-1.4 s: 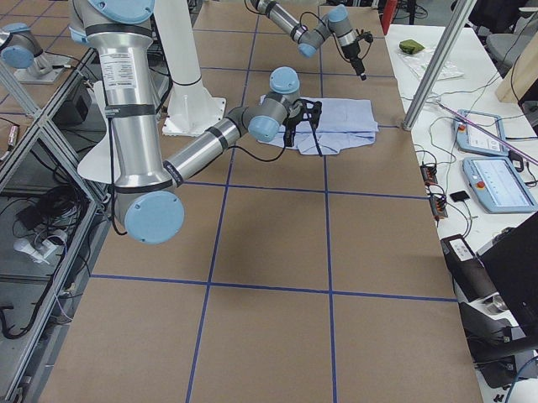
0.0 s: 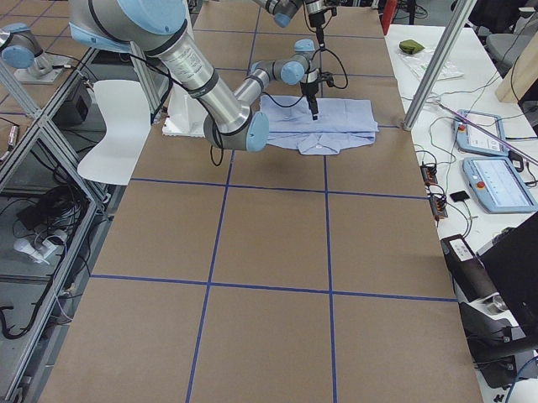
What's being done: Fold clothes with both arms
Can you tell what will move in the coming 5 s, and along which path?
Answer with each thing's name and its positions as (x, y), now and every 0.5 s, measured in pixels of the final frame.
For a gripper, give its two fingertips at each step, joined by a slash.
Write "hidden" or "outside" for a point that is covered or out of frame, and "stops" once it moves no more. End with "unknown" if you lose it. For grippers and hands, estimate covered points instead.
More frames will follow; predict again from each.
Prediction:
robot's right gripper: (312, 110)/(315, 120) (306, 113)/(311, 122) (306, 113)/(312, 122) (310, 114)/(314, 122) (309, 116)/(313, 122) (310, 118)/(312, 121) (312, 118)/(312, 118) (318, 119)/(318, 119) (317, 134)/(317, 134) (315, 144)/(315, 145) (313, 146)/(316, 154)

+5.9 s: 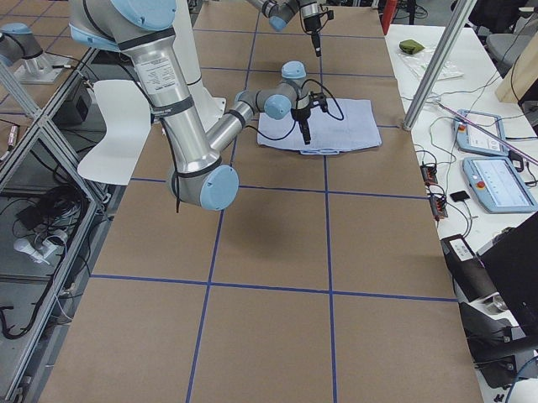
robot's left gripper: (319, 56)/(319, 57) (297, 72)/(300, 72) (280, 91)/(283, 93) (274, 96)/(278, 100) (271, 97)/(275, 103) (267, 99)/(271, 105) (266, 100)/(269, 106) (267, 102)/(267, 103) stops
robot's right gripper: (304, 129)/(308, 144) (297, 129)/(300, 145) (288, 127)/(291, 144) (287, 127)/(289, 144) (287, 126)/(288, 143) (287, 126)/(288, 143) (287, 124)/(288, 141) stops

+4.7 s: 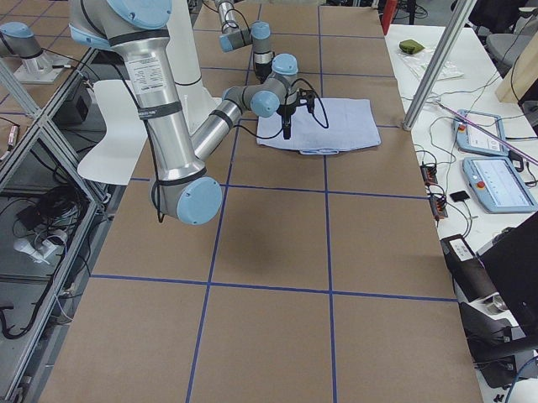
robot's right gripper: (286, 121)/(287, 139) (285, 122)/(286, 139) (283, 121)/(283, 139) (272, 118)/(268, 133) (272, 119)/(263, 132) (273, 125)/(262, 136) (270, 127)/(259, 138) (267, 129)/(256, 140) (266, 132)/(255, 143) (265, 133)/(254, 143) (262, 134)/(251, 145)

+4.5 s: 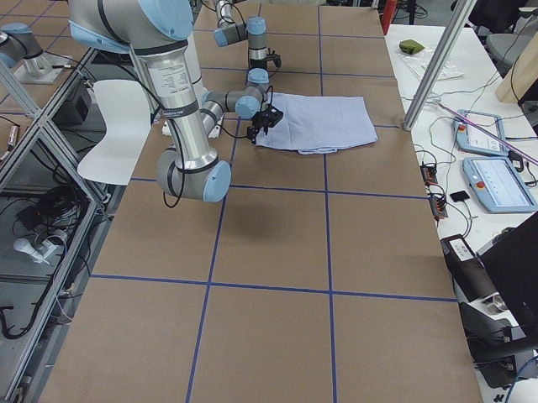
light blue shirt: (314, 123) (314, 123) (314, 123) (314, 123) (315, 123) (309, 122) (302, 122) (290, 119) (276, 115) (279, 116) (283, 116)
robot's left gripper: (260, 98)/(260, 98) (260, 98)/(261, 98) (260, 98)/(261, 98) (260, 98)/(261, 98) (260, 98)/(260, 98) (259, 95)/(259, 96) (251, 90)/(251, 90) (232, 79)/(232, 79) (225, 69)/(225, 70) (231, 66)/(231, 66) (246, 64)/(246, 64)
robot's right gripper: (265, 133)/(254, 143) (261, 134)/(251, 145) (260, 135)/(251, 144) (259, 138)/(256, 141) (260, 138)/(260, 139) (258, 136)/(258, 136) (246, 123)/(245, 123) (235, 104)/(235, 105) (236, 99)/(236, 100) (249, 94)/(248, 95) (264, 94)/(263, 95)

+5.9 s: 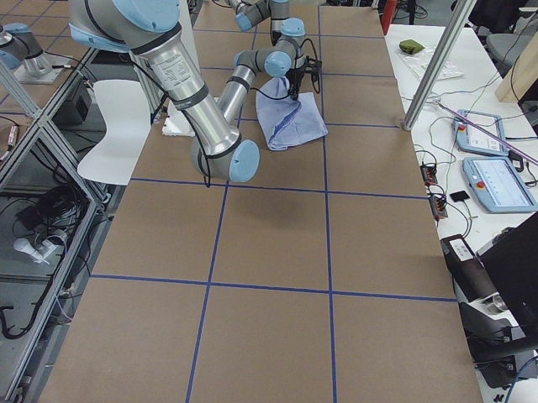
robot's left gripper: (281, 76)/(281, 76) (297, 83)/(297, 83) (304, 89)/(304, 89) (305, 90)/(305, 90) (309, 85)/(310, 86) (309, 81)/(313, 86) (308, 81)/(312, 86) (303, 91)/(304, 92) (303, 95)/(303, 95) (310, 99)/(310, 100) (327, 95)/(327, 95)
robot's right gripper: (295, 99)/(295, 100) (309, 109)/(309, 110) (313, 117)/(313, 118) (314, 116)/(313, 117) (320, 106)/(315, 119) (321, 103)/(316, 117) (321, 103)/(316, 117) (321, 104)/(316, 118) (321, 105)/(316, 119) (323, 105)/(318, 119) (326, 106)/(322, 121)

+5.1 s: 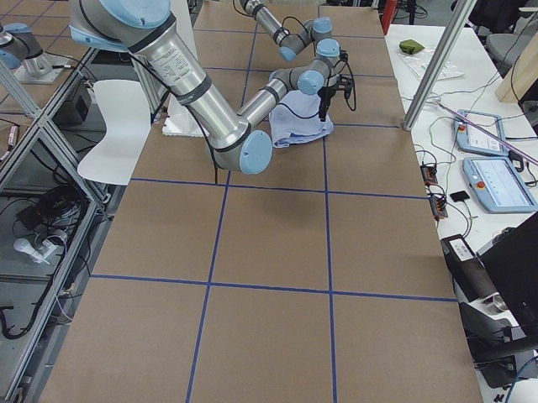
robot's left gripper: (328, 94)/(328, 94) (341, 82)/(341, 82) (349, 47)/(350, 52) (349, 14)/(347, 22) (339, 6)/(336, 14) (331, 7)/(327, 15) (328, 6)/(326, 15) outside/(319, 6) outside/(313, 0) stops
robot's right gripper: (327, 107)/(323, 121) (336, 125)/(335, 141) (343, 146)/(346, 162) (337, 180)/(344, 200) (328, 201)/(333, 223) (317, 221)/(319, 245) (314, 228)/(313, 254) (311, 229)/(310, 255) (310, 231)/(308, 258) (298, 248)/(295, 276) (287, 268)/(282, 297)

